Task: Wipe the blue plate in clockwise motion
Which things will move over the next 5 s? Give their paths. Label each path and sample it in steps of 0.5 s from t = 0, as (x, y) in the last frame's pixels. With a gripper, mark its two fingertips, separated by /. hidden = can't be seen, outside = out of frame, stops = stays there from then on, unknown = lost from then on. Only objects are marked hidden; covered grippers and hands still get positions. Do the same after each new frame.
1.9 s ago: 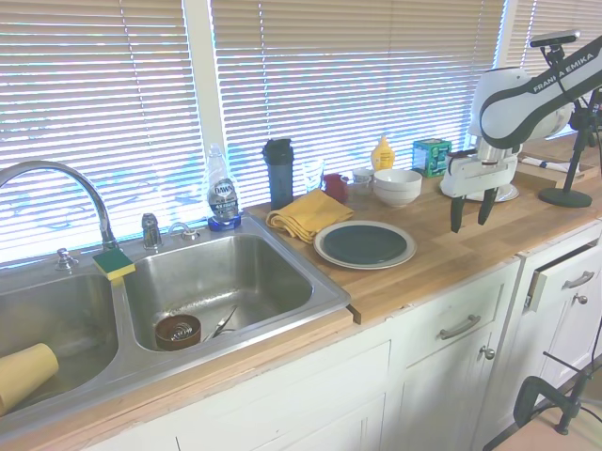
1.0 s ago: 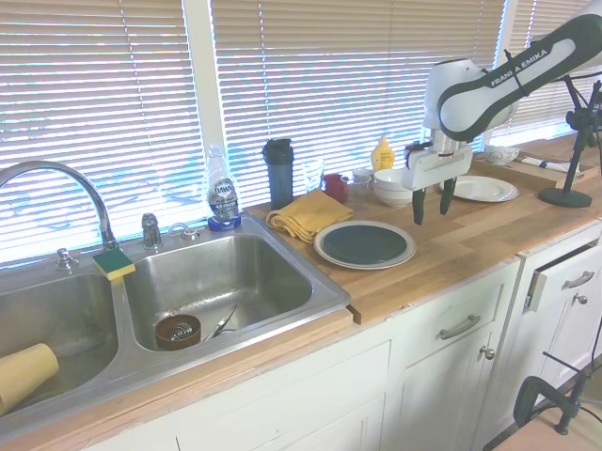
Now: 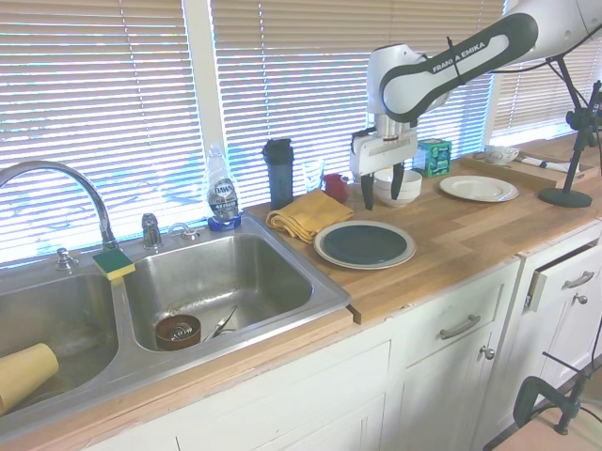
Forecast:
gripper: (394, 198)/(372, 208) (363, 195)/(340, 205) (339, 198)/(317, 210) (326, 206)/(305, 219) (315, 210)/(294, 223) (310, 215)/(291, 232) (309, 206)/(293, 226) (312, 201)/(296, 222) (312, 202)/(297, 222) (308, 210)/(299, 221) (304, 206)/(301, 209)

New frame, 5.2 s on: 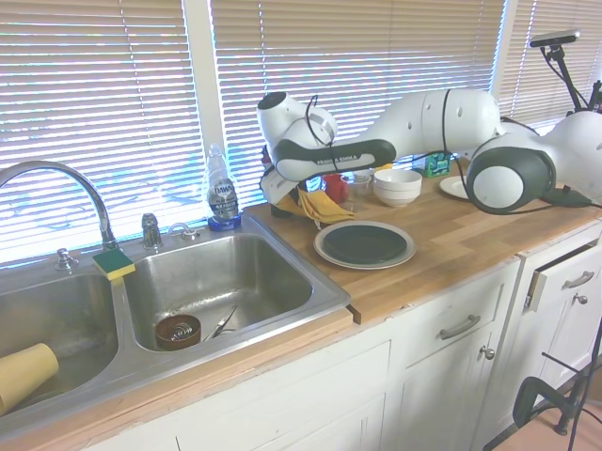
yellow cloth: (313, 204) (303, 189) (306, 188) (323, 205) (347, 225) (400, 244) (383, 241) (371, 241) (364, 235) (359, 223) (377, 225)
gripper: (303, 197)/(302, 197) (300, 171)/(300, 171) (306, 165)/(306, 165) (322, 182)/(321, 182) (347, 208)/(347, 208) (411, 242)/(411, 242) (393, 239)/(393, 239) (376, 240)/(376, 240) (358, 236)/(357, 236) (360, 221)/(360, 222) (384, 222)/(383, 222)

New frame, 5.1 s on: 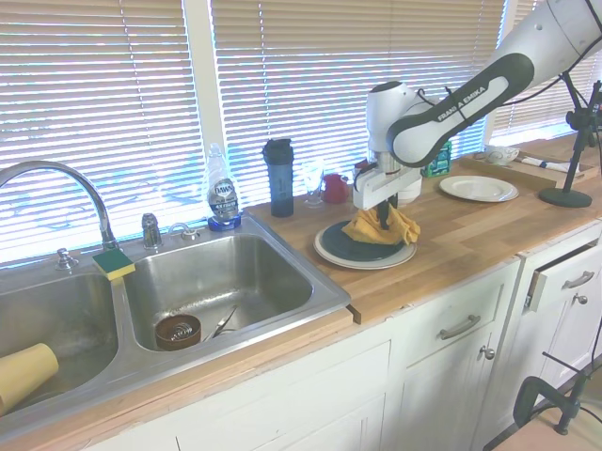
yellow cloth: (382, 226) (374, 235) (366, 243) (365, 232) (364, 217) (388, 227) (383, 241) (381, 215) (379, 201) (378, 188) (378, 179)
gripper: (387, 224)/(387, 225) (380, 243)/(380, 244) (350, 249)/(350, 250) (330, 227)/(329, 228) (353, 211)/(352, 212) (379, 229)/(378, 229) (372, 239)/(371, 240) (377, 202)/(377, 202) (379, 173)/(378, 173) (370, 163)/(370, 163) (383, 160)/(383, 160)

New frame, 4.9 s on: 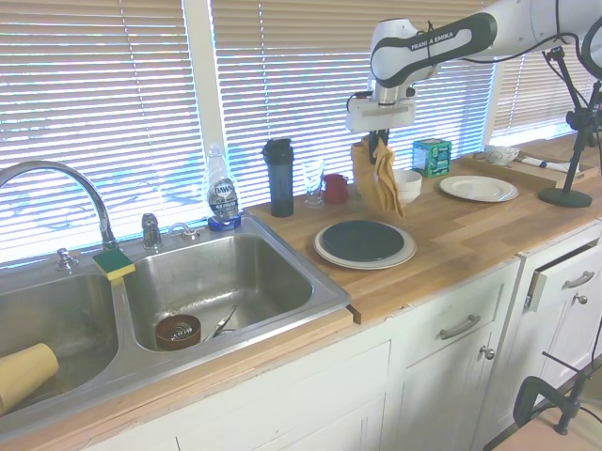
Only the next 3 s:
yellow cloth: (376, 177) (387, 186) (379, 202) (385, 206) stops
gripper: (379, 161)/(379, 161) (386, 173)/(386, 173) (374, 197)/(374, 197) (384, 205)/(383, 205) (386, 210)/(385, 210) (388, 211)/(388, 211) (394, 208)/(387, 211)

